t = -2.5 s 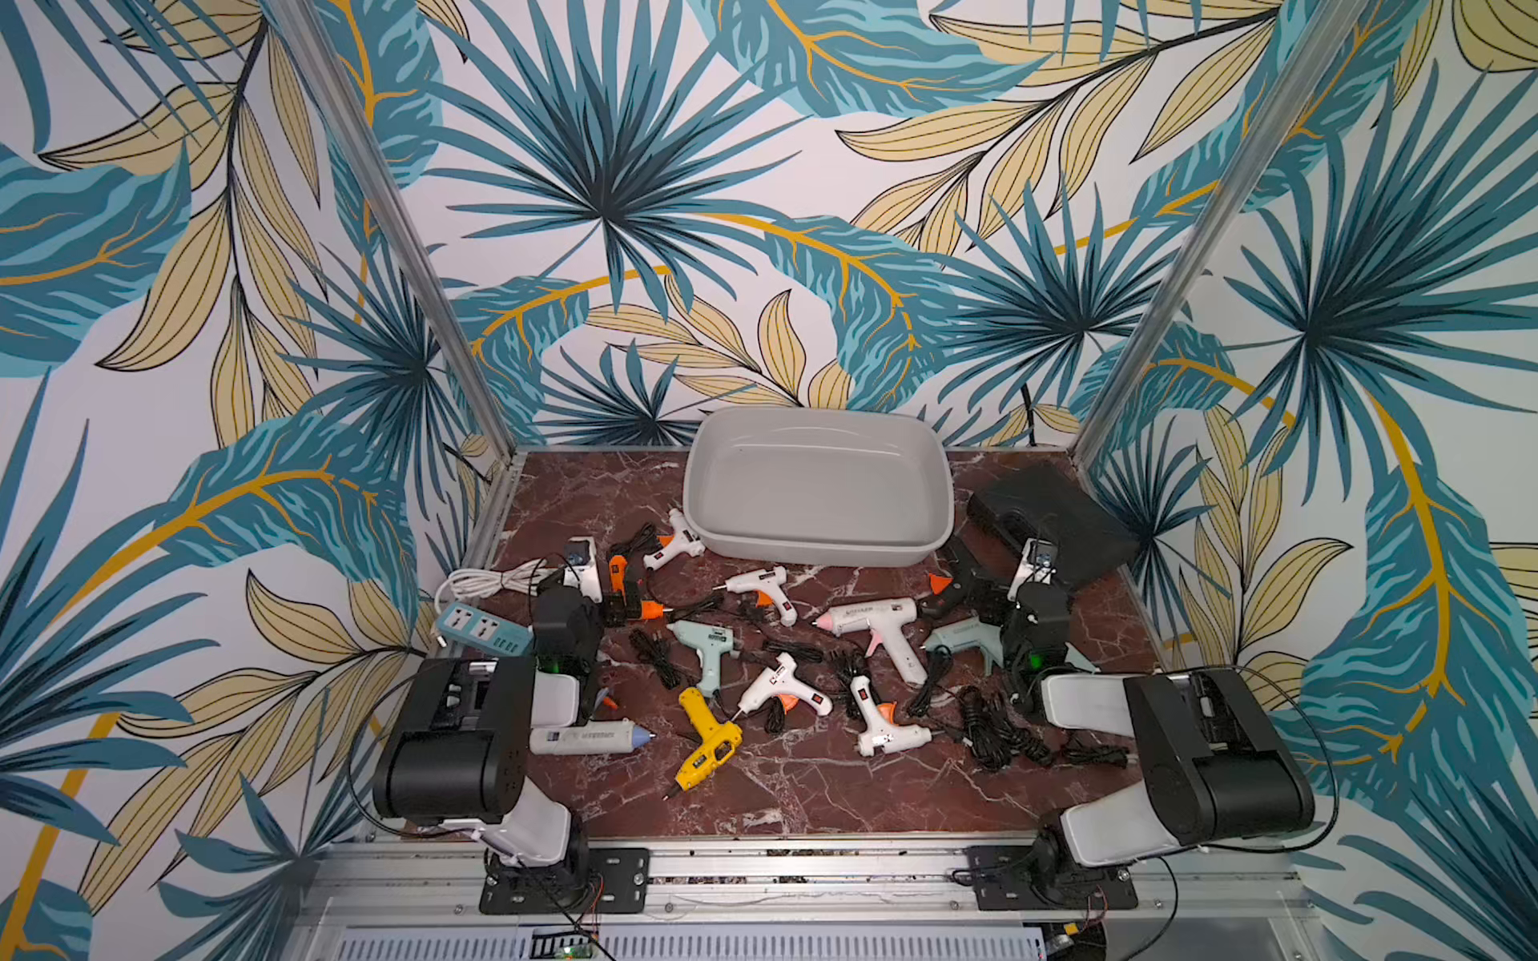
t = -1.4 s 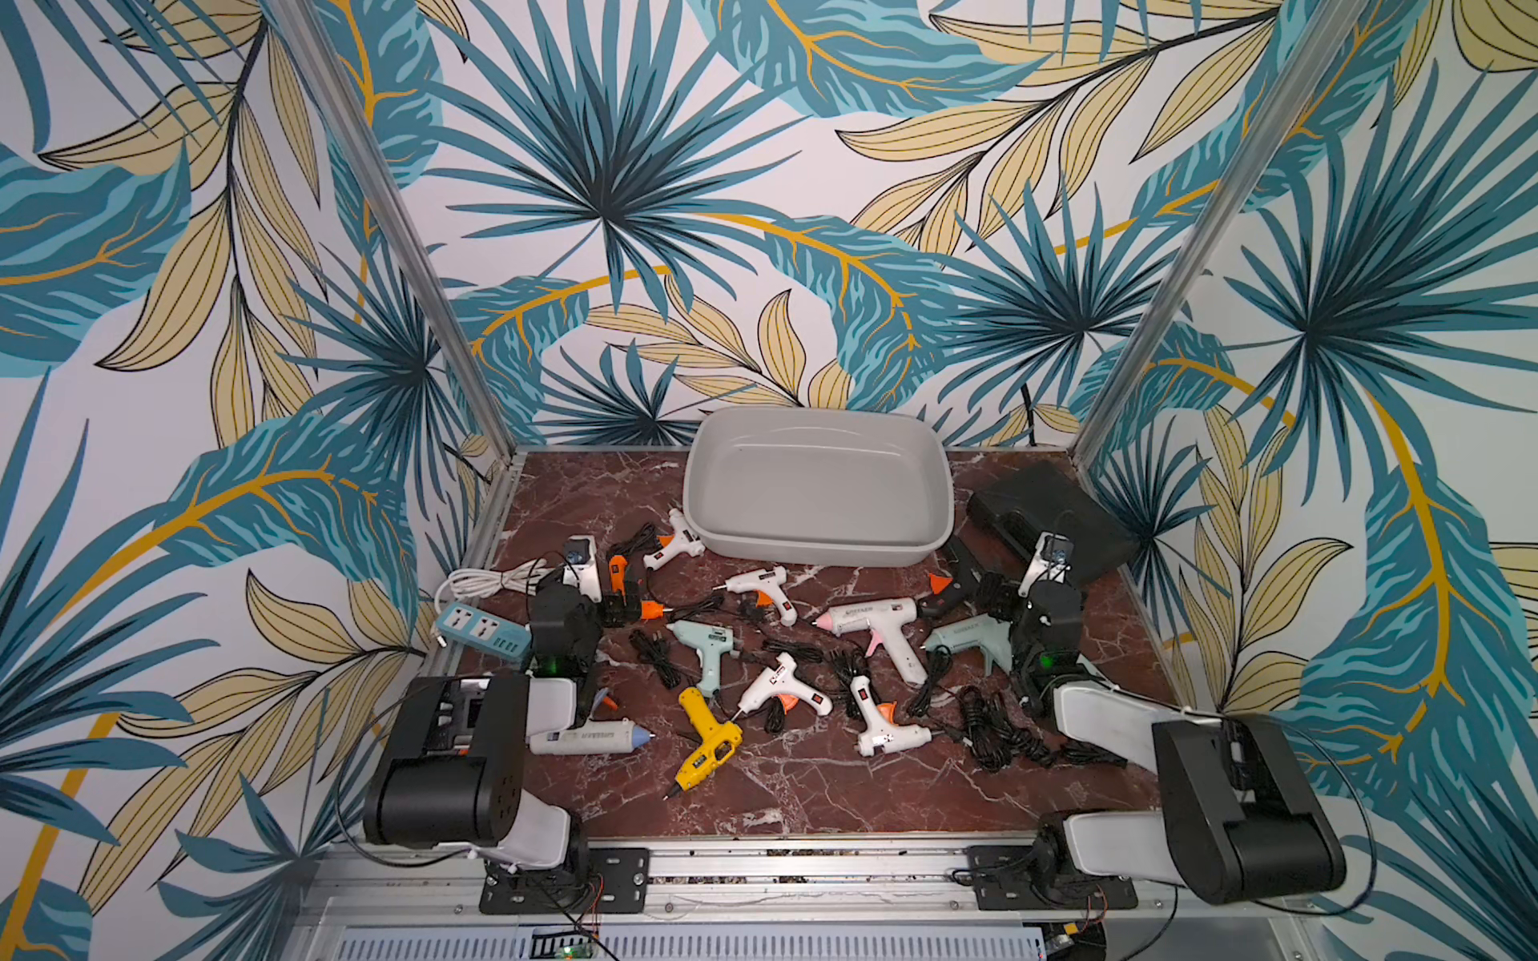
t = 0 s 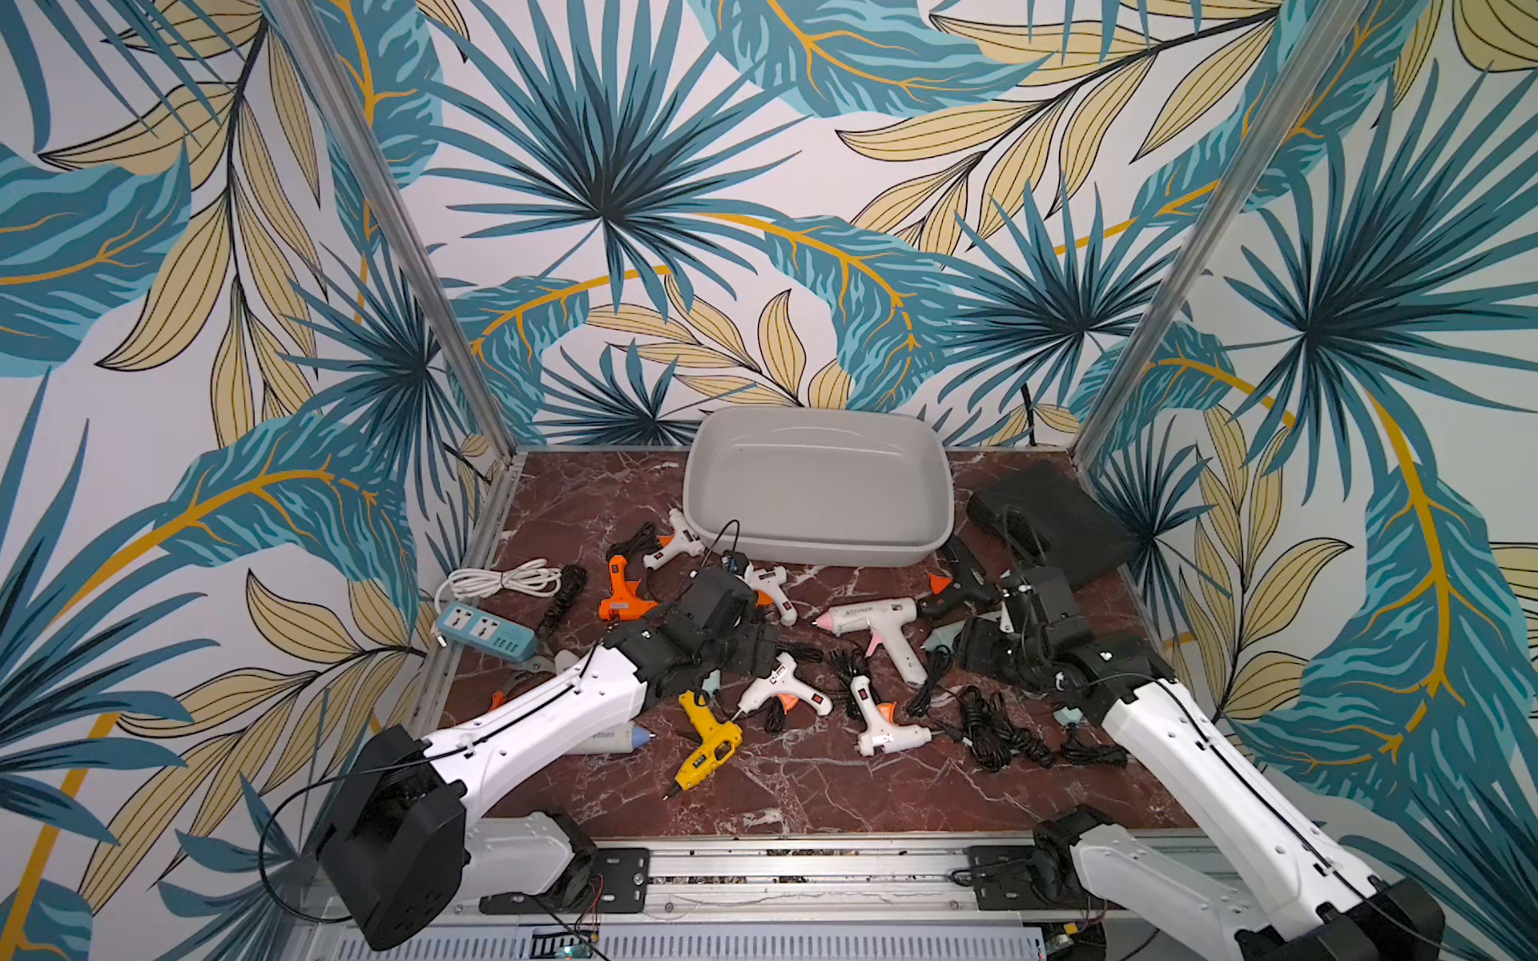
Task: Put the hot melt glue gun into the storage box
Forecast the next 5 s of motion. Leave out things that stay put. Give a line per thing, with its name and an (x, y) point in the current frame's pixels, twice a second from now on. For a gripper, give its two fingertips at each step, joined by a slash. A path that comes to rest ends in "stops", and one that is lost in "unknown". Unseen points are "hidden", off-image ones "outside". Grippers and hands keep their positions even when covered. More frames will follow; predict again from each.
small white glue gun with orange trigger: (781, 687) (781, 687) (781, 687) (781, 687) (781, 687) (780, 677) (777, 635) (782, 580) (777, 567) (774, 559) (799, 476)
small white glue gun with orange trigger: (764, 591) (764, 591) (764, 591) (764, 591) (764, 591) (764, 591) (764, 592) (764, 595) (770, 608) (782, 621) (796, 634)
small white glue gun with dark label: (882, 726) (882, 726) (882, 726) (882, 726) (882, 726) (882, 726) (878, 718) (860, 682) (852, 674) (849, 676) (834, 663)
robot's left gripper: (714, 626)/(774, 641) (675, 632)/(738, 629) (612, 639)/(672, 611) (590, 651)/(649, 617) (586, 651)/(645, 616) (585, 651)/(643, 616) (588, 645)/(646, 611) stops
robot's right gripper: (950, 645)/(991, 654) (833, 682)/(863, 668) (805, 707)/(827, 689) (796, 702)/(814, 684) (805, 710)/(823, 691) (804, 702)/(814, 690) (792, 654)/(804, 643) (788, 603)/(803, 594) (779, 621)/(793, 619) (779, 596)/(789, 597) (787, 521)/(795, 520)

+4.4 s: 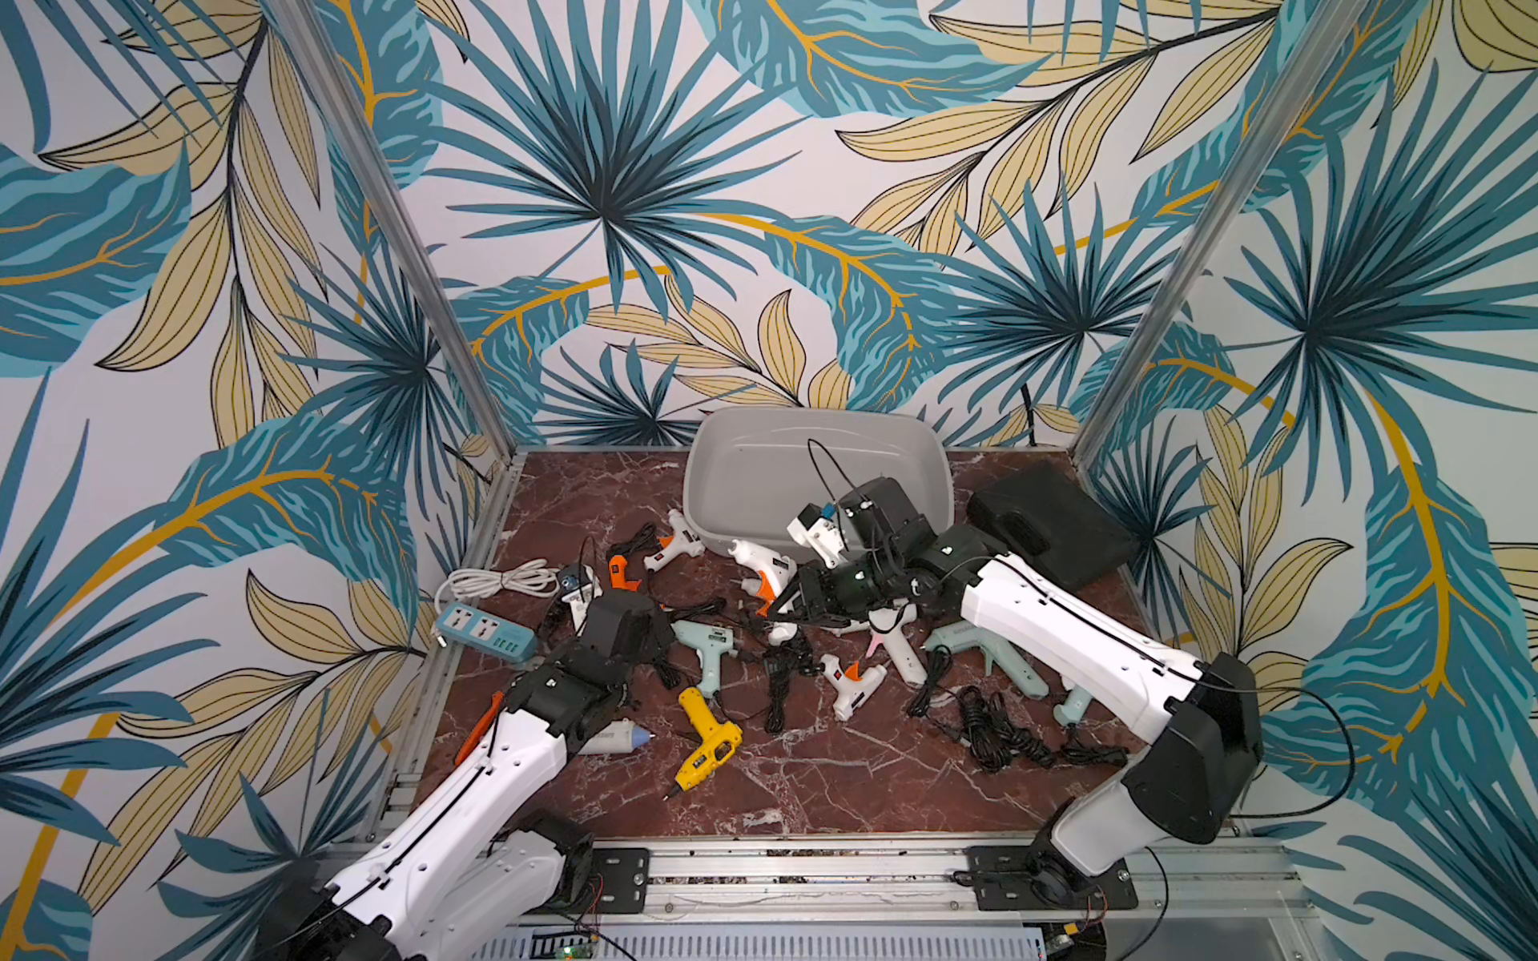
small white glue gun with orange trigger: (769, 579) (795, 487) (812, 444) (817, 442) (834, 433) (825, 434) (823, 435) (840, 438) (850, 446) (856, 481) (876, 542)
small white glue gun with orange trigger: (779, 625) (794, 622) (808, 676) (814, 698) (789, 694) (783, 702) (773, 700) (758, 682) (740, 668) stops
small white glue gun with dark label: (851, 682) (839, 661) (823, 674) (838, 689) (835, 688) (839, 690) (841, 692) (838, 693) (834, 703) (831, 716) (831, 716)
robot's left gripper: (591, 637)/(651, 607) (591, 635)/(651, 606) (673, 597)/(721, 598) (772, 627)/(795, 656) (763, 586)/(795, 626) (780, 584)/(811, 622) (815, 615)/(823, 630) (801, 613)/(802, 614) (759, 593)/(760, 594) (736, 595)/(737, 596) (766, 620)/(767, 621)
robot's right gripper: (769, 614)/(779, 615) (786, 533)/(794, 533) (801, 494)/(808, 492) (805, 489)/(812, 488) (823, 482)/(833, 481) (802, 488)/(815, 487) (804, 471)/(817, 470) (832, 476)/(847, 476) (839, 473)/(854, 473) (850, 525)/(865, 529) (884, 611)/(907, 618)

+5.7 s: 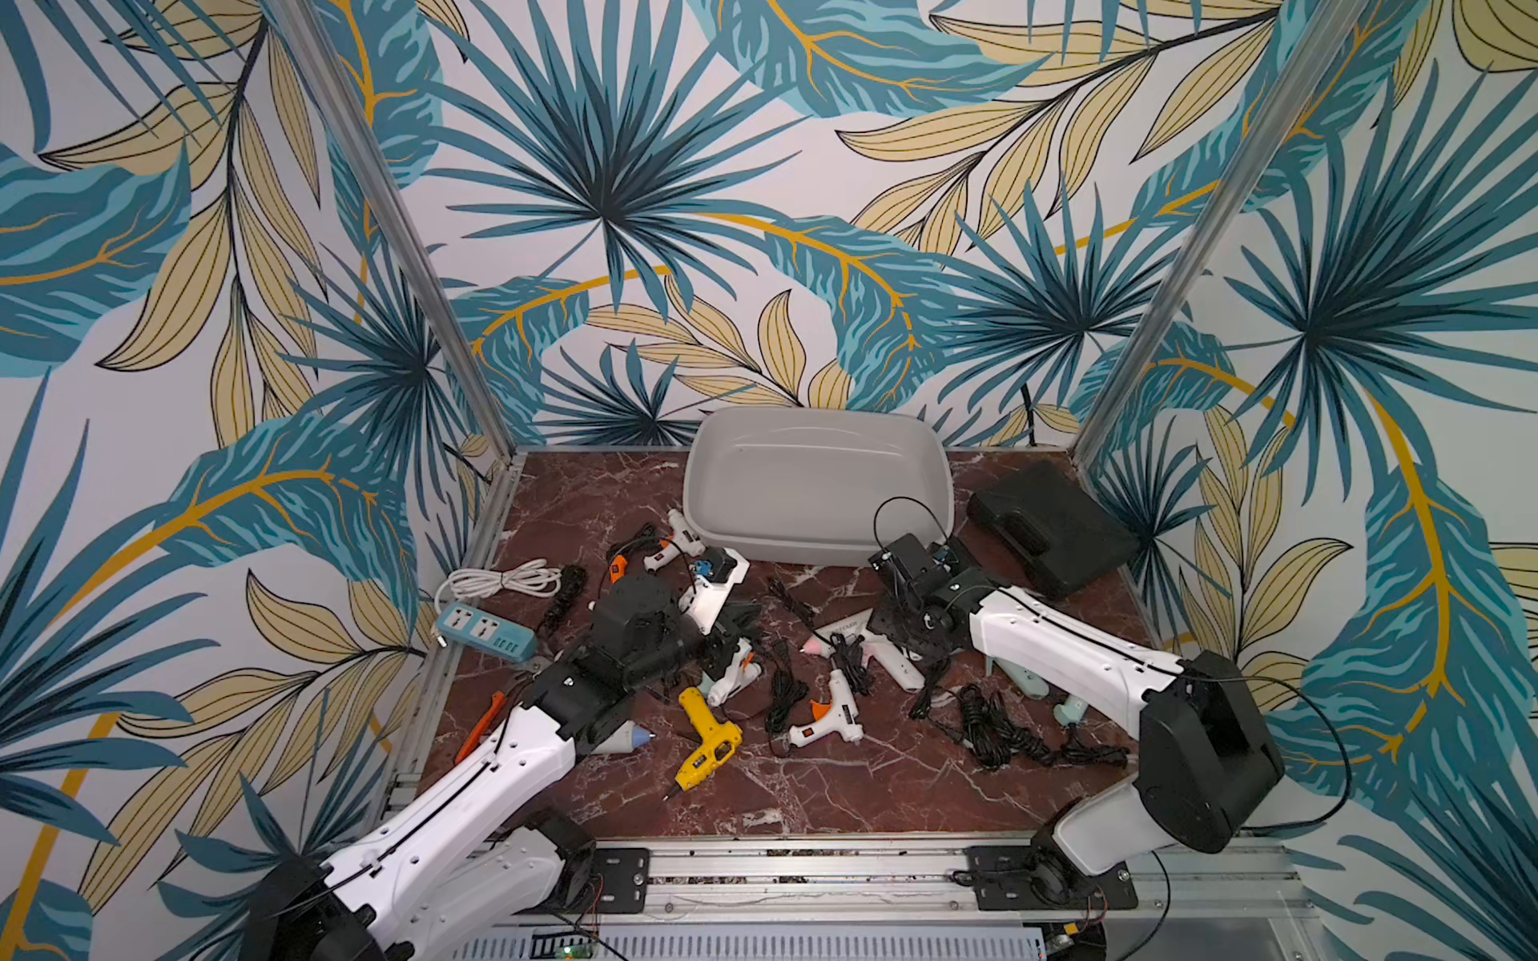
small white glue gun with orange trigger: (733, 675) (738, 597) (742, 519) (807, 469) (823, 486) (803, 501) (807, 501) (822, 514) stops
robot's left gripper: (757, 606)/(758, 607) (742, 559)/(743, 560) (755, 415)/(757, 416) (835, 368)/(837, 369) (845, 425)/(847, 425) (784, 428)/(785, 428) (762, 456)/(765, 455) (749, 464)/(777, 457) (763, 420)/(810, 427) (878, 554)/(898, 603) (885, 603)/(896, 645)
robot's right gripper: (876, 621)/(908, 634) (868, 615)/(904, 633) (873, 562)/(917, 573) (884, 536)/(932, 544) (887, 530)/(935, 539) (884, 531)/(930, 540) (883, 565)/(921, 578) (894, 608)/(928, 625) (921, 585)/(966, 609) (1003, 567)/(1060, 608) (1022, 572)/(1080, 616)

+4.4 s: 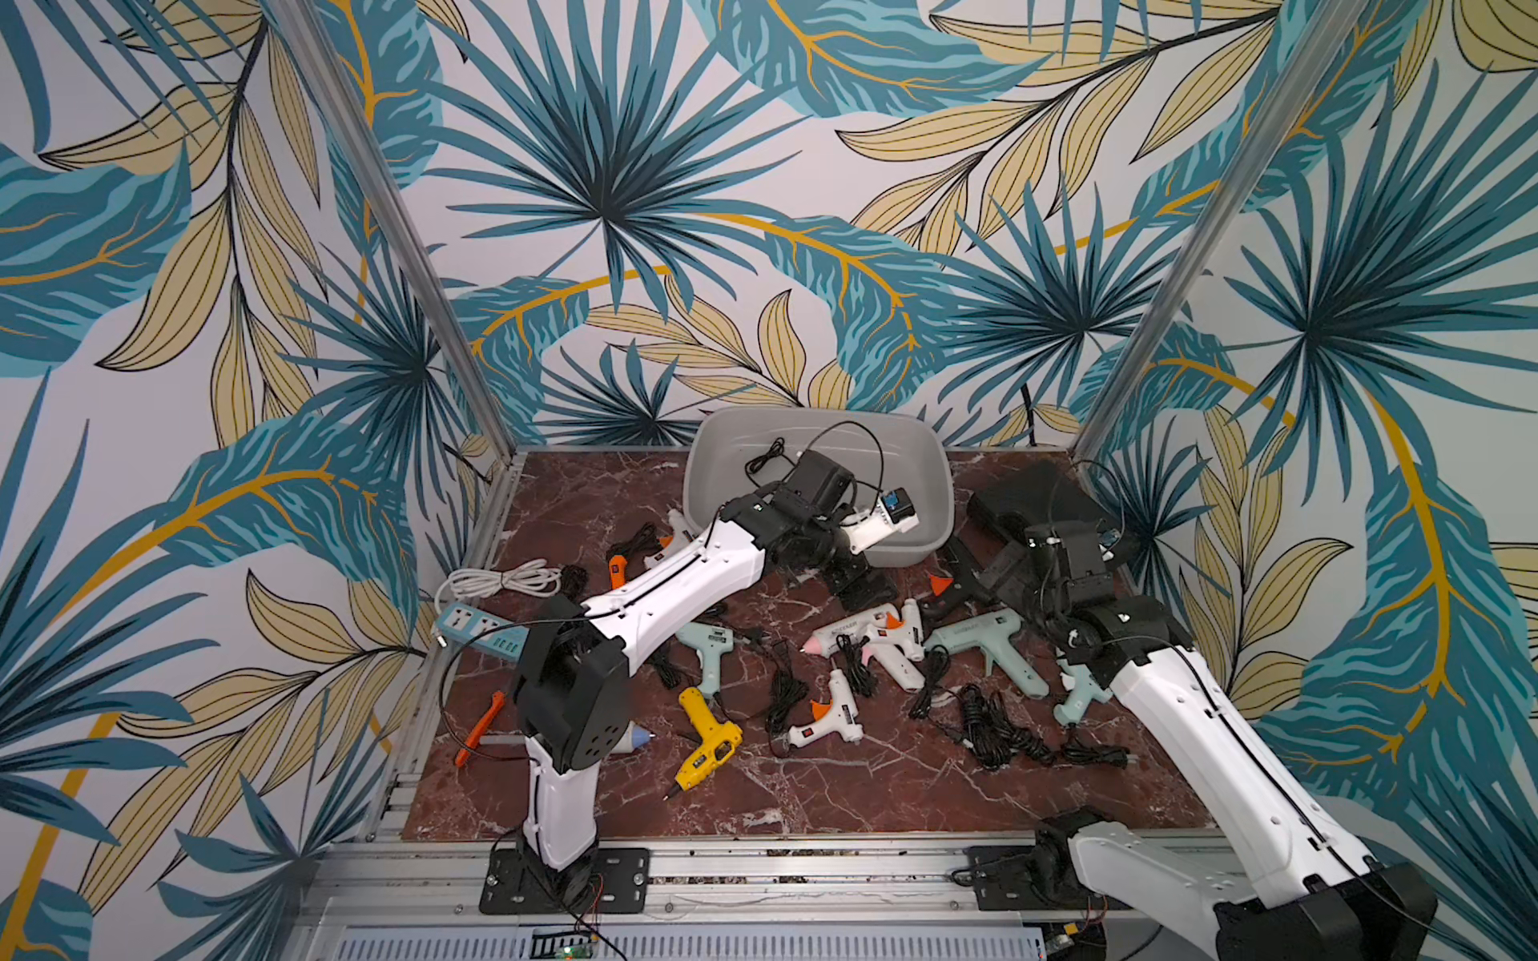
small white glue gun with orange trigger: (906, 629) (906, 629) (906, 629) (906, 629) (906, 627) (911, 610) (884, 500) (808, 420) (768, 443) (750, 466) (750, 468)
robot's left gripper: (871, 545)/(895, 594) (883, 599)/(894, 641) (882, 606)/(891, 648) (877, 617)/(883, 646) (877, 625)/(880, 642) (886, 607)/(889, 625) (870, 517)/(876, 535) (778, 411)/(793, 420) (760, 460)/(776, 462) (742, 474)/(757, 474) (742, 481)/(766, 480)
robot's right gripper: (994, 566)/(1050, 605) (1022, 572)/(1079, 616) (1024, 574)/(1081, 618) (1024, 577)/(1081, 621) (1023, 580)/(1080, 623) (1028, 578)/(1085, 623) (1035, 576)/(1091, 622) (1027, 578)/(1083, 623) (1019, 575)/(1074, 619) (1014, 583)/(1068, 626) (1008, 591)/(1061, 634)

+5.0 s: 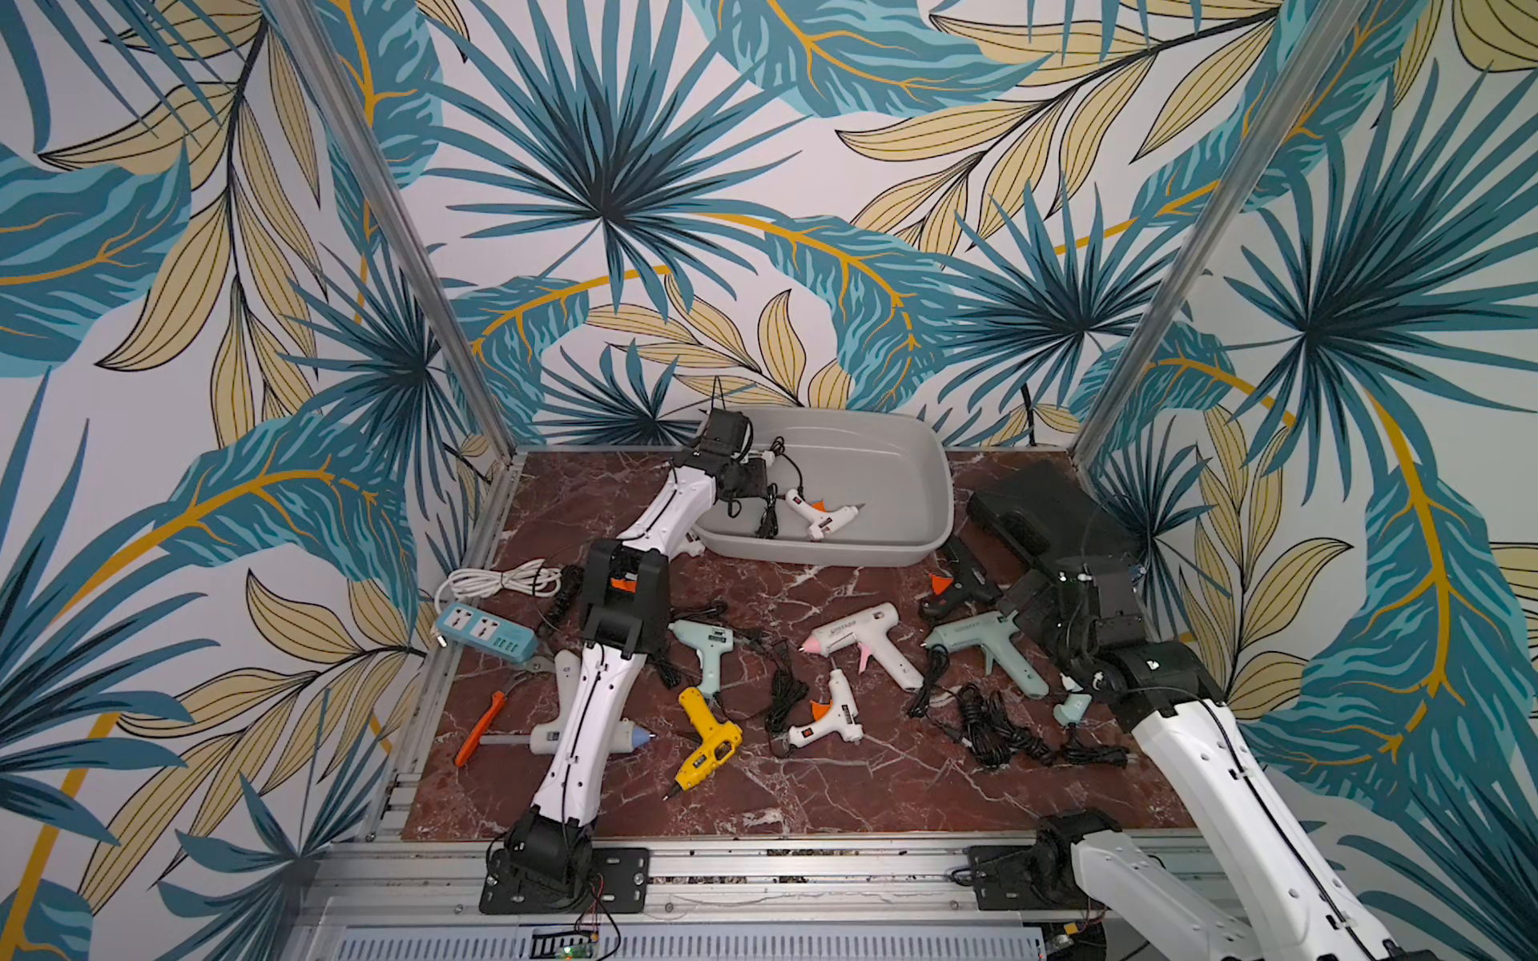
large white glue gun with pink nozzle: (868, 639) (868, 639) (868, 639) (868, 639) (868, 639) (863, 639) (854, 635) (847, 610) (863, 572) (906, 561) (935, 551)
robot's left gripper: (742, 481)/(766, 480) (735, 471)/(782, 467) (738, 413)/(792, 411) (681, 462)/(739, 455) (645, 491)/(704, 479) (639, 492)/(699, 479) (637, 492)/(697, 479) (635, 493)/(695, 479) (629, 493)/(689, 479) (629, 495)/(689, 480) (657, 495)/(709, 486)
robot's right gripper: (1008, 591)/(1061, 634) (1005, 598)/(1061, 639) (993, 617)/(1039, 643) (887, 647)/(932, 644) (869, 665)/(908, 652) (873, 678)/(906, 666) (862, 671)/(882, 661) (857, 655)/(876, 644) (854, 604)/(876, 597) (867, 585)/(887, 583) (905, 574)/(922, 576)

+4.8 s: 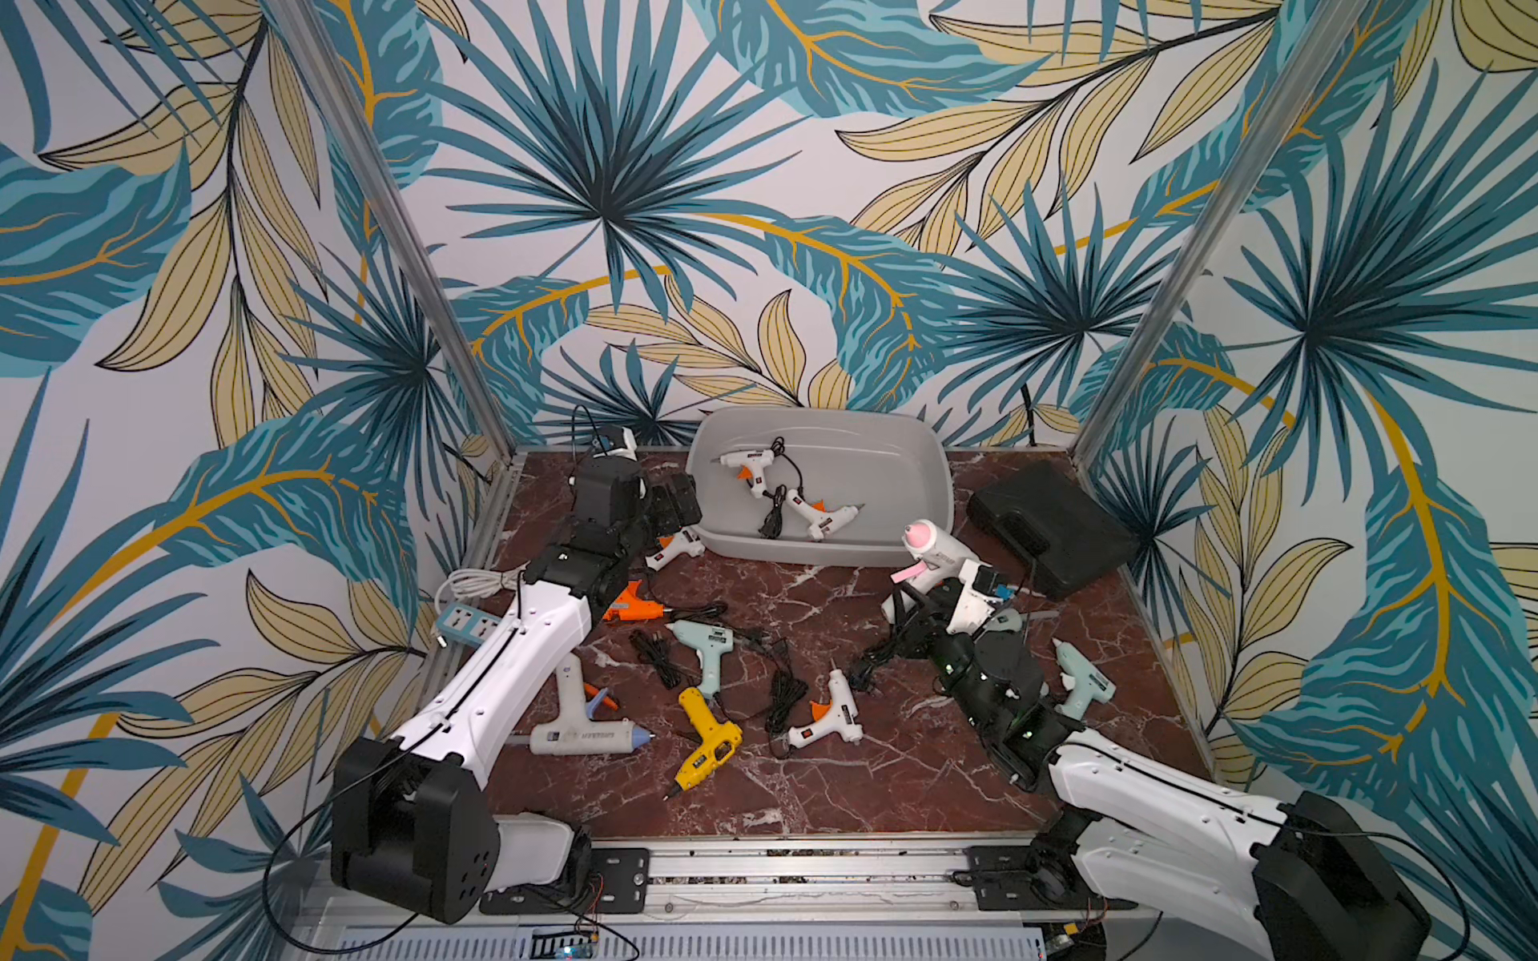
large white glue gun with pink nozzle: (932, 555) (938, 545) (943, 535) (946, 528) (933, 509) (917, 450) (908, 401) (887, 407) (872, 442) (867, 469) (865, 483)
robot's left gripper: (630, 494)/(690, 480) (766, 549)/(807, 579) (832, 601)/(856, 648) (868, 614)/(870, 619) (877, 628)/(879, 634) (874, 655)/(877, 660) (861, 634)/(869, 642) (834, 609)/(861, 630) (783, 570)/(834, 588) (759, 570)/(816, 584) (750, 568)/(809, 578)
robot's right gripper: (895, 584)/(913, 585) (903, 553)/(920, 556) (900, 557)/(917, 560) (904, 553)/(921, 558) (895, 532)/(911, 539) (872, 484)/(890, 489) (893, 417)/(912, 426) (860, 445)/(878, 454) (861, 480)/(879, 487) (859, 510)/(877, 514) (856, 508)/(884, 513)

